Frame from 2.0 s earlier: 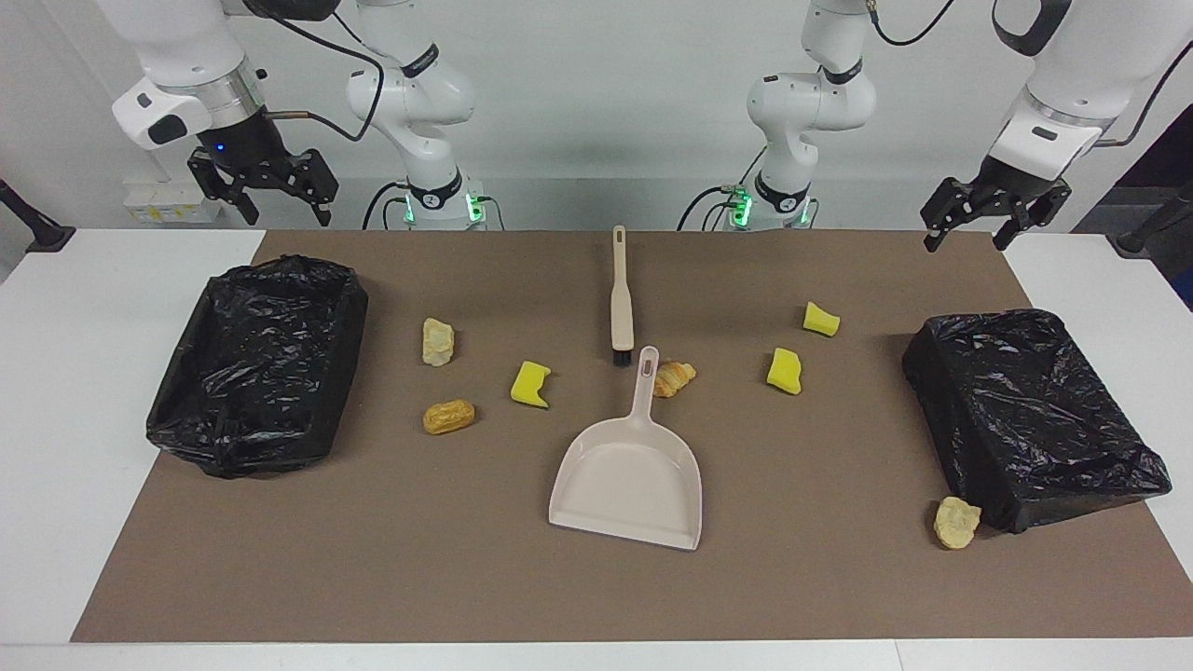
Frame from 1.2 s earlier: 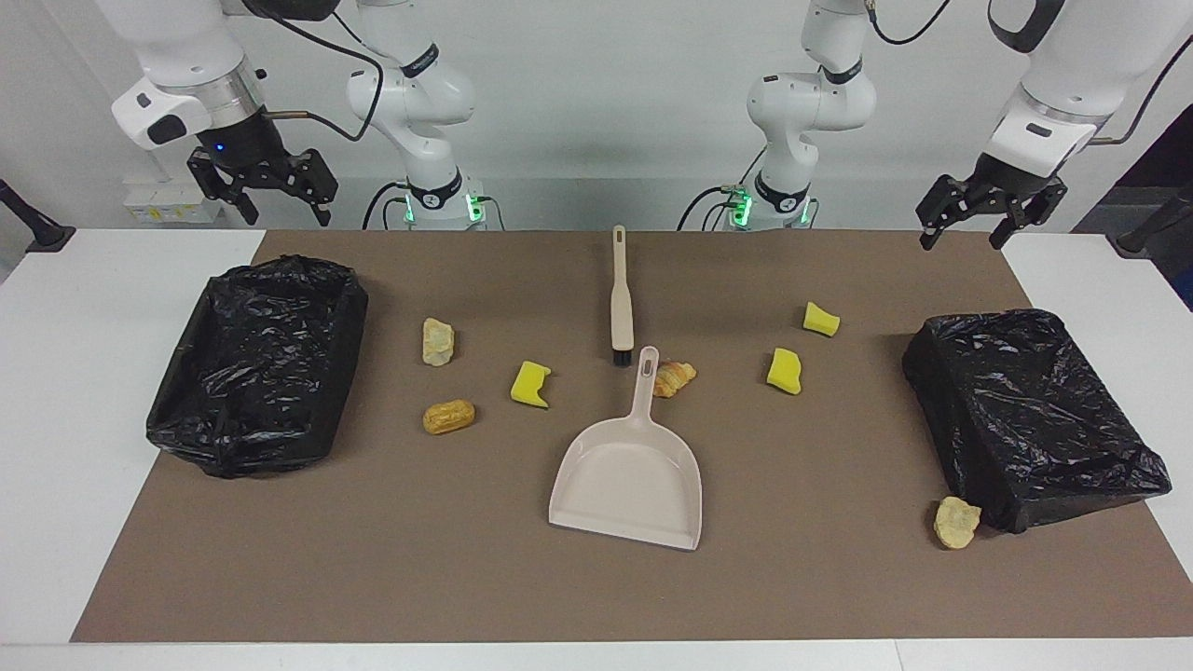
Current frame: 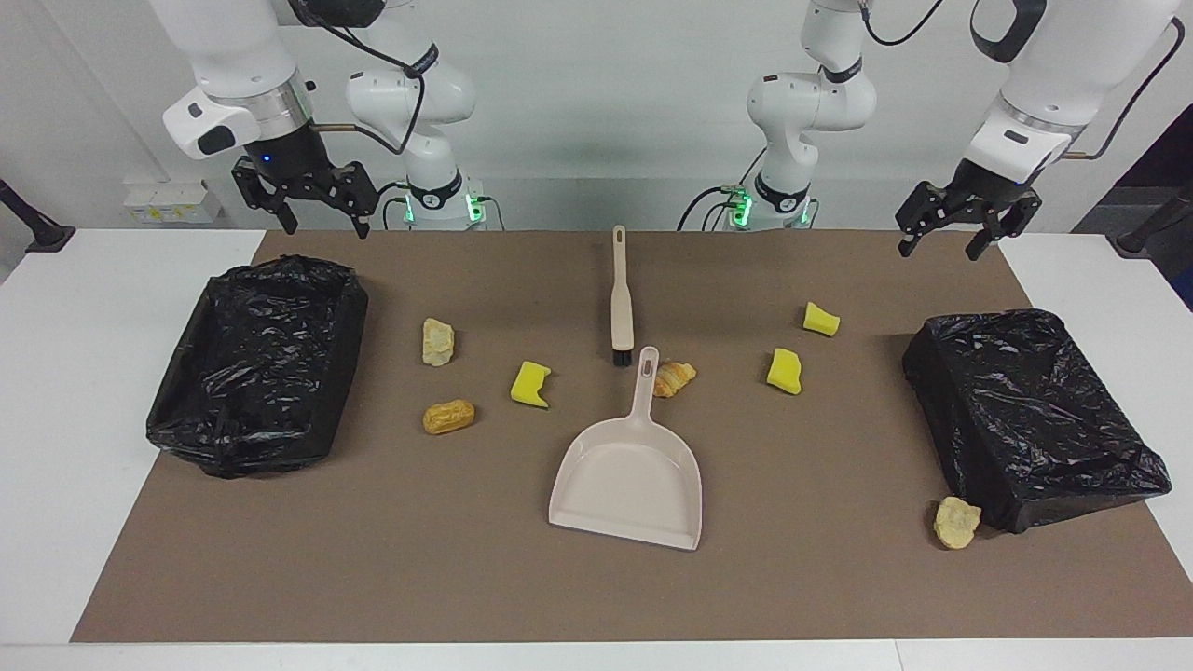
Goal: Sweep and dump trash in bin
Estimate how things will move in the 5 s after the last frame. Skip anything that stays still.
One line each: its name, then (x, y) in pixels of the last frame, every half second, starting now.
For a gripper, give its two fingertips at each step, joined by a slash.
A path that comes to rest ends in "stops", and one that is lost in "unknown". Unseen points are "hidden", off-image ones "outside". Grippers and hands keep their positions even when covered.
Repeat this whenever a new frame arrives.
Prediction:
beige dustpan: (628, 468) (628, 468) (628, 468) (628, 468) (628, 468) (628, 468) (602, 469) (583, 450) (563, 441) (549, 430) (558, 414)
robot's left gripper: (887, 260)/(949, 265) (813, 264)/(872, 275) (756, 268)/(810, 283) (729, 271)/(780, 284) (699, 255)/(748, 268) (659, 248)/(705, 260) (649, 250)/(695, 260) (617, 255)/(661, 266) (600, 256)/(644, 267) (600, 261)/(632, 268) (609, 265)/(621, 268)
robot's right gripper: (331, 256)/(396, 262) (437, 322)/(498, 331) (556, 352)/(611, 364) (637, 376)/(689, 386) (625, 377)/(675, 389) (634, 385)/(661, 391) (609, 382)/(628, 384) (538, 355)/(558, 349) (464, 375)/(479, 361) (446, 388)/(454, 371) (472, 395)/(478, 378)

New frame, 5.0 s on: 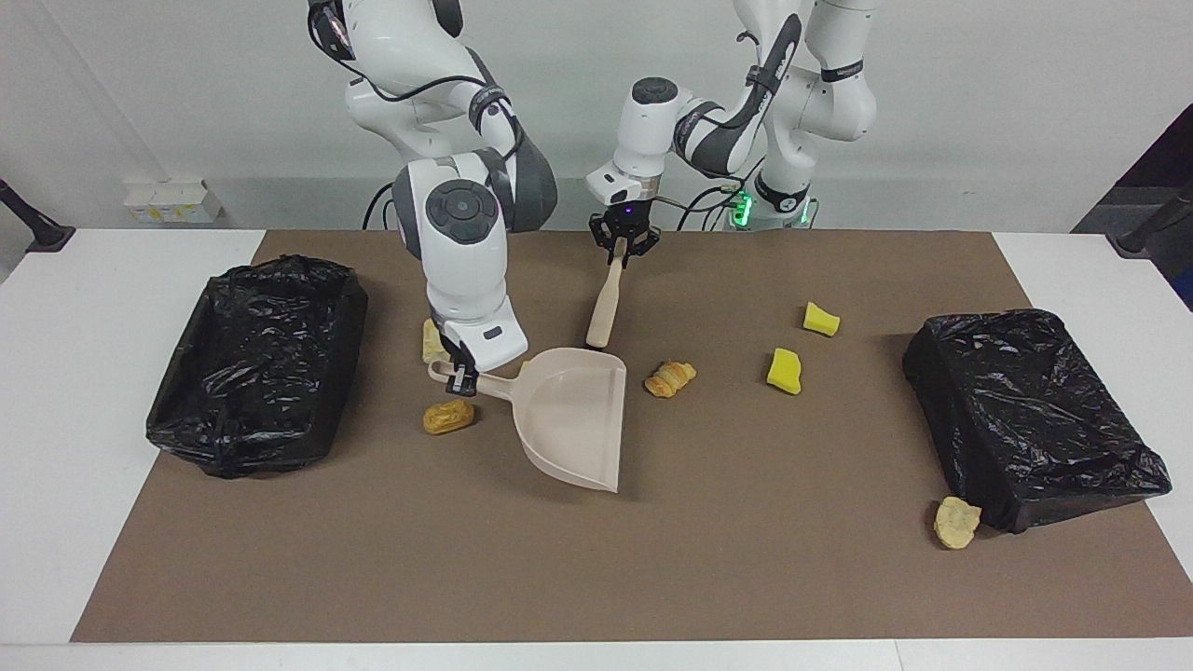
beige dustpan: (557, 414) (559, 416) (557, 416) (557, 416) (557, 416) (556, 417) (565, 402) (583, 384) stops
beige hand brush: (608, 296) (624, 293) (701, 299) (845, 356) (875, 369) (950, 432) (979, 507) (930, 503) (897, 468) (988, 497) (983, 512)
robot's left gripper: (609, 265)/(621, 267) (623, 250)/(636, 251) (693, 252)/(707, 251) (812, 302)/(827, 298) (896, 357)/(912, 353) (942, 427)/(960, 423) (954, 455)/(972, 452) (902, 441)/(919, 439) (868, 392)/(886, 390) (953, 431)/(971, 429) (944, 455)/(960, 453)
robot's right gripper: (472, 394)/(478, 377) (469, 396)/(475, 379) (470, 394)/(476, 377) (471, 398)/(476, 381) (470, 398)/(475, 382) (476, 395)/(480, 378) (498, 380)/(501, 364) (506, 378)/(508, 362) stops

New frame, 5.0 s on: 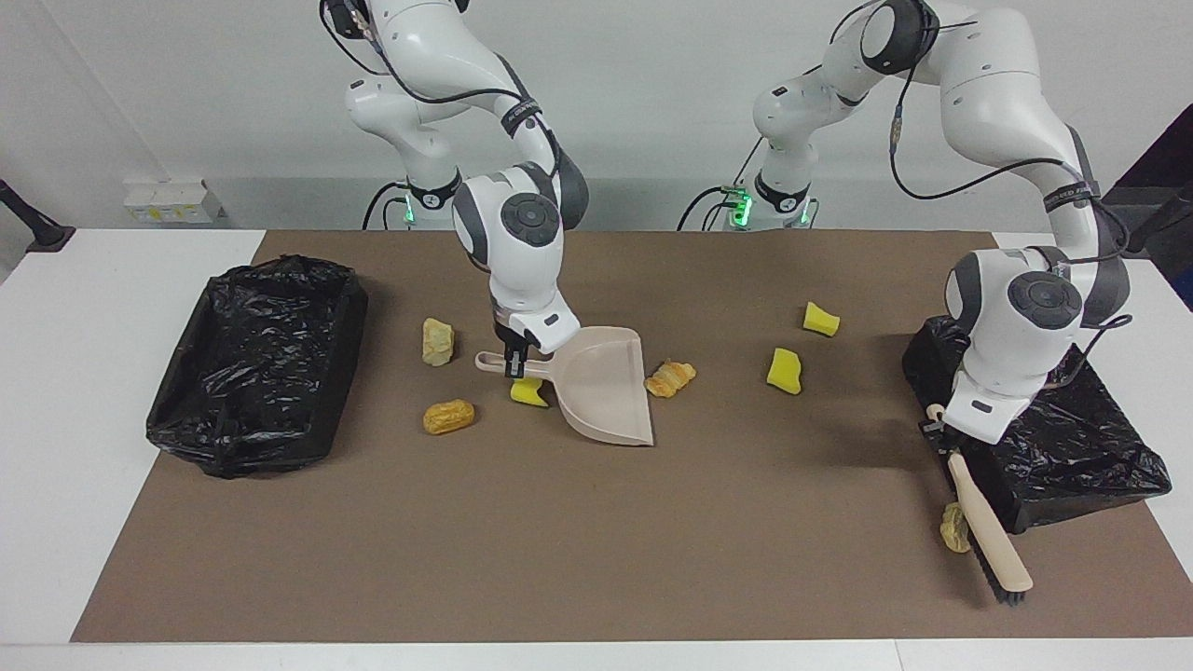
beige hand brush: (982, 513) (917, 467) (836, 413) (838, 383) (860, 388) (790, 386) (673, 354) (666, 356) (759, 352) (798, 340) (835, 286)
small croissant: (671, 378) (671, 378) (671, 378) (671, 378) (673, 376) (671, 376) (639, 358) (615, 354) stops
pale bread piece: (958, 527) (905, 493) hidden (813, 442) (821, 441) (767, 427) (633, 380) (598, 375) stops
yellow sponge piece: (785, 371) (785, 371) (785, 371) (785, 371) (784, 371) (776, 365) (751, 356) stops
robot's left gripper: (942, 454)/(958, 452) (888, 418)/(903, 416) (800, 353)/(815, 354) (822, 333)/(837, 331) (837, 348)/(851, 345) (794, 343)/(808, 345) (687, 312)/(700, 317) (668, 307)/(681, 310) (730, 311)/(743, 307) (775, 292)/(786, 282) (792, 268)/(800, 257)

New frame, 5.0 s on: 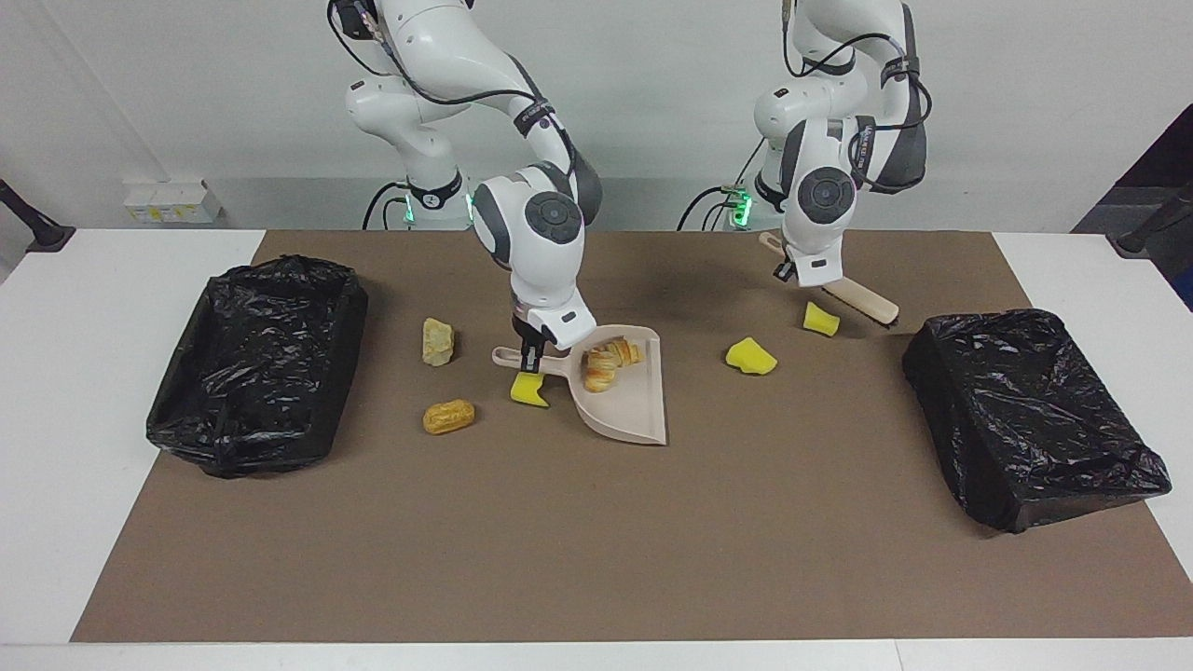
beige hand brush: (837, 283) (805, 299) (782, 323) (735, 342) (672, 348) (689, 360) (717, 367) (662, 354) (641, 343) (671, 349) (708, 358)
small croissant: (613, 354) (613, 354) (613, 354) (610, 356) (598, 364) (596, 369) (590, 376) (584, 376) stops
pale bread piece: (598, 375) (598, 375) (598, 375) (597, 375) (590, 379) (589, 382) (581, 387) (578, 386) (576, 387) (571, 385) (566, 383)
yellow sponge piece: (751, 356) (751, 356) (740, 357) (694, 364) (639, 375) (629, 380) (623, 387) (610, 376) stops
yellow sponge piece: (820, 319) (811, 328) (778, 353) (725, 374) (661, 390) (671, 398) (667, 399) (633, 376) (614, 360) (620, 366) (630, 375)
robot's left gripper: (792, 268)/(800, 257) (763, 285)/(770, 275) (752, 298)/(762, 291) (701, 311)/(712, 307) (627, 313)/(640, 313) (662, 319)/(674, 318) (696, 325)/(709, 323) (649, 316)/(662, 316) (623, 298)/(637, 299) (662, 316)/(676, 315) (686, 315)/(699, 313)

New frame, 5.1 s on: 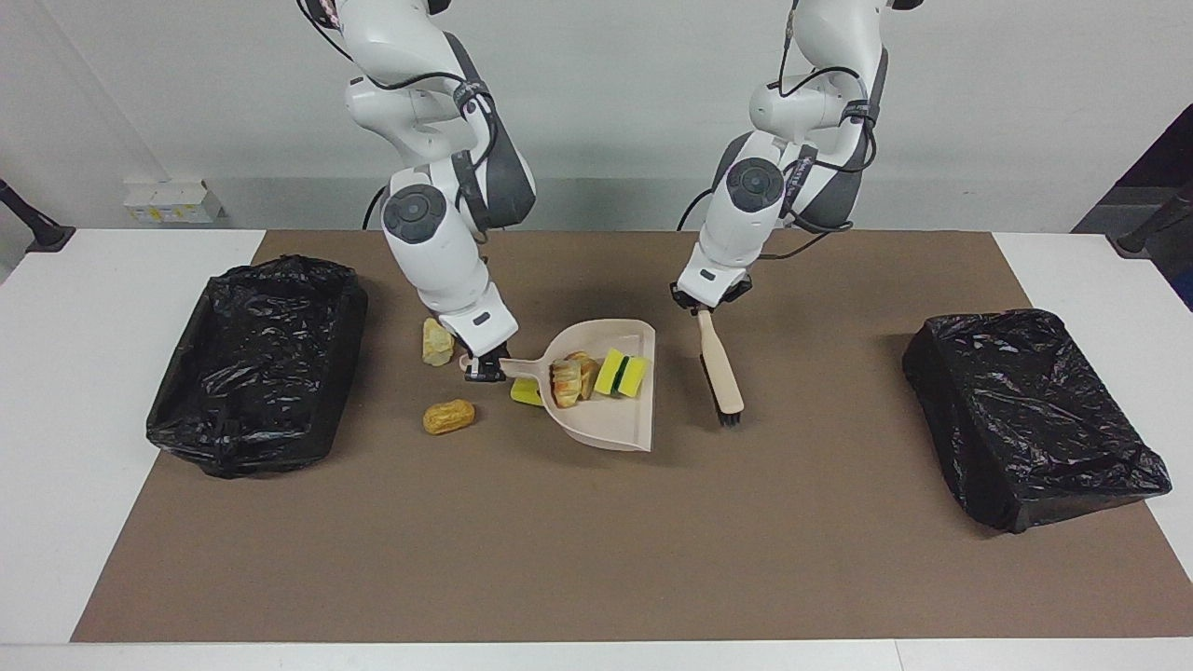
beige dustpan: (593, 382) (518, 346) (466, 338) (331, 330) (225, 342) (211, 343) (183, 318) (172, 286) (266, 303) (461, 372) (552, 408)
beige hand brush: (716, 360) (707, 349) (678, 331) (636, 288) stops
small croissant: (580, 373) (499, 340) (453, 332) (316, 319) (213, 329) (247, 335) (281, 331) (292, 333) hidden (293, 334) (293, 334)
pale bread piece: (565, 382) (483, 349) (436, 340) (301, 329) (195, 337) (232, 347) (265, 344) (260, 354) hidden (259, 356) (259, 356)
yellow sponge piece: (611, 373) (529, 334) (479, 328) (340, 321) (248, 331) (281, 355) (292, 353) (294, 352) hidden (295, 352) (295, 352)
yellow sponge piece: (632, 376) (555, 338) (505, 332) (368, 328) (272, 340) (293, 366) (306, 369) (308, 371) hidden (308, 371) (308, 371)
robot's left gripper: (693, 314)/(706, 312) (686, 303)/(700, 301) (622, 270)/(635, 268) (616, 246)/(628, 245) (616, 251)/(628, 250) (610, 254)/(642, 250) (638, 263)/(682, 251) (724, 288)/(772, 282) (825, 299)/(877, 296) (846, 296)/(901, 294) (861, 297)/(916, 295)
robot's right gripper: (500, 379)/(504, 362) (412, 342)/(419, 325) (293, 326)/(302, 309) (161, 308)/(173, 292) (92, 321)/(103, 305) (100, 313)/(111, 296) (67, 275)/(79, 258) (76, 220)/(92, 204) (293, 261)/(312, 251) (482, 314)/(501, 308) (552, 330)/(571, 327)

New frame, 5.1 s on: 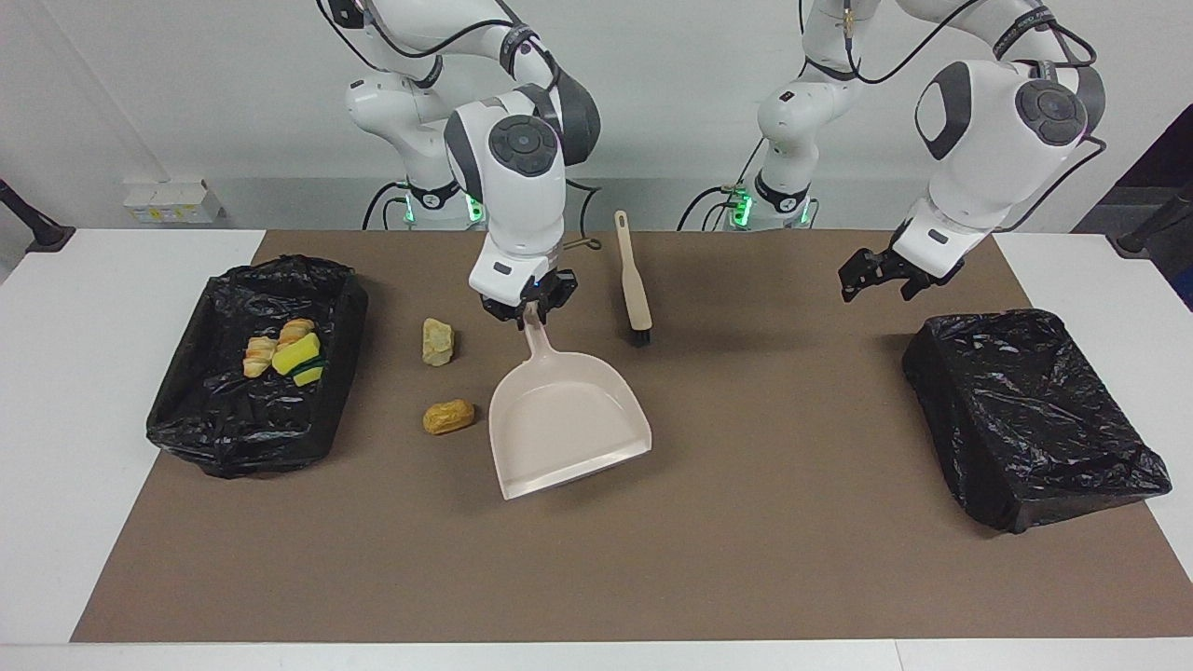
beige dustpan: (565, 414) (624, 439) (645, 448) stops
robot's left gripper: (866, 296)/(921, 294) (882, 282)/(941, 279) (903, 271)/(964, 272) (890, 255)/(954, 258) (884, 245)/(947, 249) (891, 239)/(955, 242) (892, 228)/(956, 232) (893, 228)/(956, 232) (883, 226)/(948, 232) (832, 280)/(896, 290) (777, 331)/(836, 345)
robot's right gripper: (564, 334)/(583, 331) (611, 354)/(630, 354) (637, 362)/(656, 362) (633, 366)/(670, 365) (589, 353)/(644, 351) (567, 266)/(620, 262) (591, 234)/(636, 228) (603, 239)/(646, 233) (618, 246)/(633, 243) (621, 241)/(633, 241) (552, 200)/(566, 200)

